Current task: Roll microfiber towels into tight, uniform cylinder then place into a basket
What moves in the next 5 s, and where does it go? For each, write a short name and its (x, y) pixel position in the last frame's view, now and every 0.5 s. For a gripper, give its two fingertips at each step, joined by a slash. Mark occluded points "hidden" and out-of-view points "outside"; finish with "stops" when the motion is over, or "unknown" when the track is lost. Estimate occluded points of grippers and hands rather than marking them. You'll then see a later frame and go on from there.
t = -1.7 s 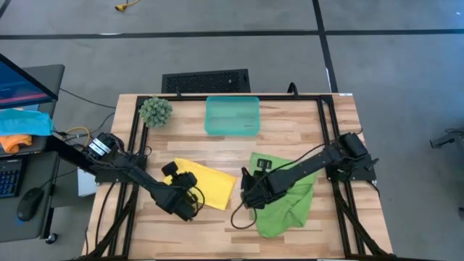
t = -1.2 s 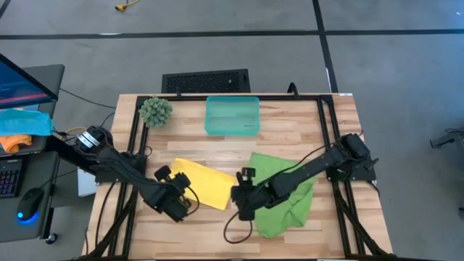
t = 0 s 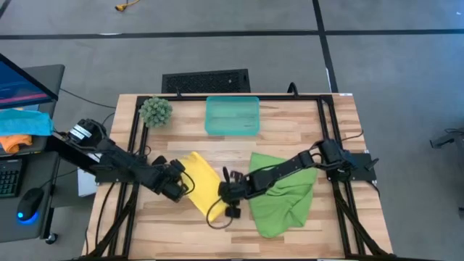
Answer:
yellow microfiber towel: (202, 187) (207, 192) (209, 193) (209, 193) (215, 194) stops
robot's left gripper: (181, 172)/(181, 172) (193, 173)/(193, 173) (199, 174)/(199, 174) (200, 176)/(200, 176) (212, 176)/(212, 176) (219, 178)/(219, 178) (211, 190)/(211, 190) (202, 210)/(202, 210) (200, 213)/(200, 213) (200, 217)/(200, 217) (201, 217)/(201, 218)
robot's right gripper: (226, 203)/(226, 198) (226, 210)/(226, 205) (236, 194)/(236, 189) (248, 187)/(248, 182) (249, 182)/(250, 177) (255, 180)/(256, 175) (254, 189)/(254, 184) (242, 205)/(242, 199) (240, 204)/(240, 199) (240, 205)/(240, 199) (238, 211)/(238, 206)

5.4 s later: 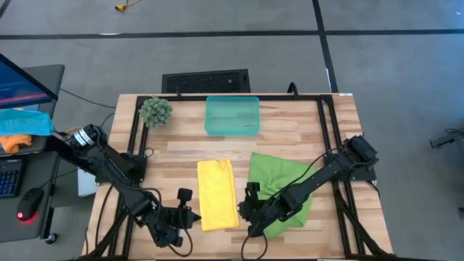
robot's left gripper: (201, 217)/(201, 217) (203, 213)/(202, 220) (204, 222)/(202, 229) (206, 227)/(204, 234) (207, 226)/(205, 233) (206, 223)/(205, 229) (207, 223)/(207, 223) (204, 224)/(204, 224) (201, 223)/(201, 223) (196, 196)/(197, 196) (199, 183)/(199, 183)
robot's right gripper: (238, 211)/(238, 206) (239, 212)/(239, 204) (236, 221)/(234, 209) (231, 228)/(229, 217) (230, 231)/(227, 220) (234, 227)/(231, 217) (232, 221)/(232, 221) (232, 224)/(232, 223) (231, 222)/(231, 221) (226, 195)/(226, 195) (228, 185)/(228, 185)

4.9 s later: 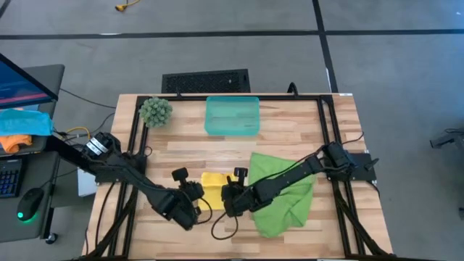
robot's left gripper: (198, 185)/(198, 185) (200, 178)/(200, 178) (201, 182)/(201, 183) (201, 180)/(203, 186) (209, 188)/(210, 194) (210, 188)/(211, 194) (208, 193)/(208, 199) (205, 202)/(205, 208) (206, 197)/(206, 203) (208, 199)/(207, 206) (210, 191)/(209, 202)
robot's right gripper: (227, 186)/(227, 186) (230, 183)/(230, 183) (231, 184)/(231, 184) (233, 183)/(233, 182) (233, 187)/(234, 185) (234, 188)/(236, 183) (239, 190)/(240, 183) (237, 206)/(238, 199) (233, 212)/(232, 205) (233, 213)/(232, 204) (237, 210)/(236, 199)

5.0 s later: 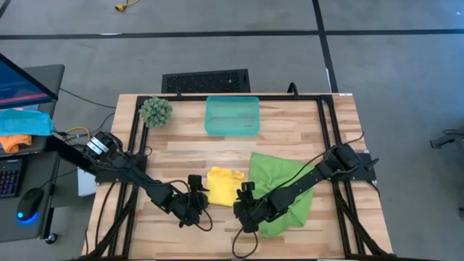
yellow microfiber towel: (224, 186) (224, 186) (224, 187) (224, 189) (224, 190) (219, 195) (214, 203) (211, 206) (208, 203) stops
robot's left gripper: (210, 191)/(209, 202) (210, 193)/(209, 203) (209, 193)/(210, 201) (211, 200)/(211, 201) (211, 202)/(211, 203) (208, 208)/(208, 208) (200, 222)/(200, 223) (196, 224)/(196, 225) (198, 221)/(198, 221) (193, 213)/(194, 214) (185, 210)/(187, 217)
robot's right gripper: (237, 210)/(236, 199) (235, 210)/(234, 199) (234, 208)/(234, 197) (234, 209)/(234, 198) (235, 210)/(234, 200) (234, 209)/(234, 208) (227, 221)/(227, 220) (224, 212)/(224, 212) (221, 203)/(221, 202) stops

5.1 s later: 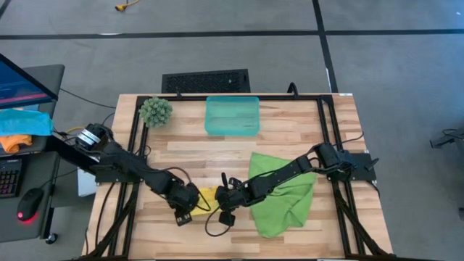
robot's left gripper: (184, 208)/(185, 214) (196, 206)/(196, 214) (202, 207)/(203, 214) (196, 203)/(198, 209) (195, 204)/(196, 211) (199, 209)/(199, 216) (196, 207)/(198, 213) stops
robot's right gripper: (221, 202)/(221, 202) (221, 202)/(221, 202) (221, 202)/(221, 202) (221, 202)/(221, 202) (221, 202)/(221, 202) (221, 202)/(221, 202) (221, 202)/(221, 202) (219, 205)/(220, 200) (222, 208)/(221, 202) (221, 213)/(220, 207) (219, 216)/(218, 210)

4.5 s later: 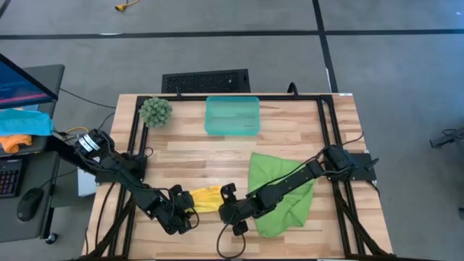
robot's left gripper: (193, 207)/(195, 213) (193, 207)/(195, 213) (193, 208)/(194, 214) (192, 208)/(194, 214) (192, 207)/(193, 214) (191, 207)/(192, 214) (192, 211)/(192, 218) (192, 210)/(192, 217) (191, 207)/(191, 214) (191, 206)/(191, 211) (187, 208)/(187, 208)
robot's right gripper: (221, 213)/(220, 207) (219, 216)/(218, 210) (218, 210)/(216, 203) (219, 208)/(216, 197) (218, 205)/(218, 203) (219, 204)/(219, 203) (219, 204)/(219, 204) (219, 205)/(219, 204) (219, 205)/(219, 204) (219, 206)/(219, 204) (217, 219)/(217, 217)

